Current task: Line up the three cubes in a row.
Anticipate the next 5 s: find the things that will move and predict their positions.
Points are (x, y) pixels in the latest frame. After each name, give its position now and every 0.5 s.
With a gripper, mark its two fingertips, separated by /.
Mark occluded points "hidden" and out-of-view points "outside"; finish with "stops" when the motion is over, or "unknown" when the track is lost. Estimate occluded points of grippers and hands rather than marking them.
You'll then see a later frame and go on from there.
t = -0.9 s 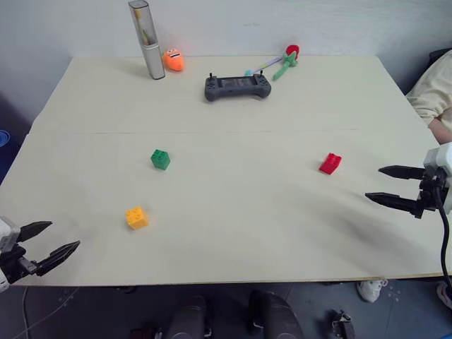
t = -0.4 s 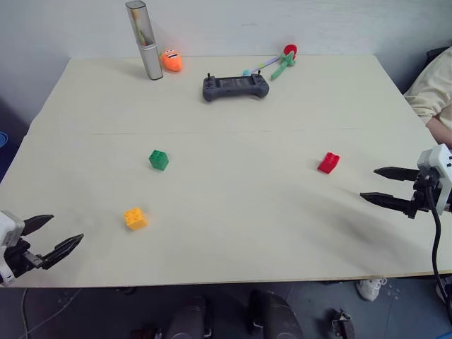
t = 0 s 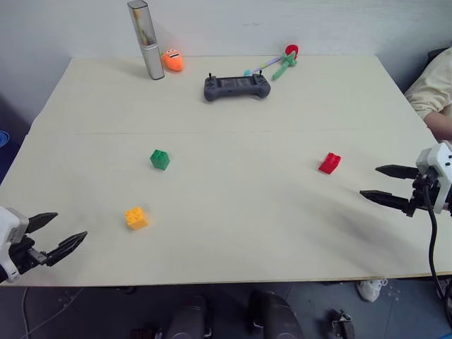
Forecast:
red cube: (329, 163) (329, 163) (327, 162) (316, 172) (277, 217) (270, 228) stops
green cube: (159, 160) (159, 160) (159, 160) (160, 159) (165, 157) (166, 156) (166, 156) (166, 156) (168, 154) (170, 153) (210, 207)
yellow cube: (136, 218) (136, 218) (136, 218) (137, 217) (142, 213) (143, 213) stops
left gripper: (59, 213)/(88, 232) (141, 172)/(152, 207) (167, 171)/(172, 210) (186, 174)/(186, 216) (198, 201)/(189, 245) (199, 197)/(193, 238) (185, 169)/(191, 203) (146, 144)/(170, 157) (159, 146)/(176, 157) (172, 148)/(182, 156) (216, 201)/(220, 218)
right gripper: (375, 169)/(359, 191) (336, 142)/(324, 167) (329, 149)/(317, 168) (315, 163)/(308, 176) (273, 207)/(272, 225) (262, 213)/(263, 240) (261, 198)/(264, 233) (276, 154)/(270, 191) (278, 156)/(270, 192) (279, 157)/(270, 193) (287, 198)/(288, 237)

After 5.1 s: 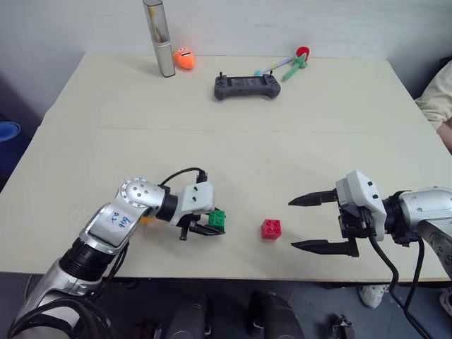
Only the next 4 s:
yellow cube: (147, 213) hidden hidden (147, 213) (147, 213) (147, 213) (147, 213) (165, 223) (169, 226)
left gripper: (222, 214)/(225, 232) (227, 220)/(227, 239) (227, 215)/(228, 237) (205, 198)/(206, 232) (125, 207)/(132, 240) (142, 199)/(150, 227) (150, 206)/(157, 222) (170, 215)/(171, 235) (181, 218)/(176, 239)
right gripper: (288, 204)/(290, 244) (290, 206)/(292, 246) (288, 204)/(289, 243) (285, 202)/(287, 241) (288, 192)/(292, 232) (284, 194)/(289, 235) (285, 194)/(287, 233) (287, 204)/(292, 246) (287, 208)/(292, 251)

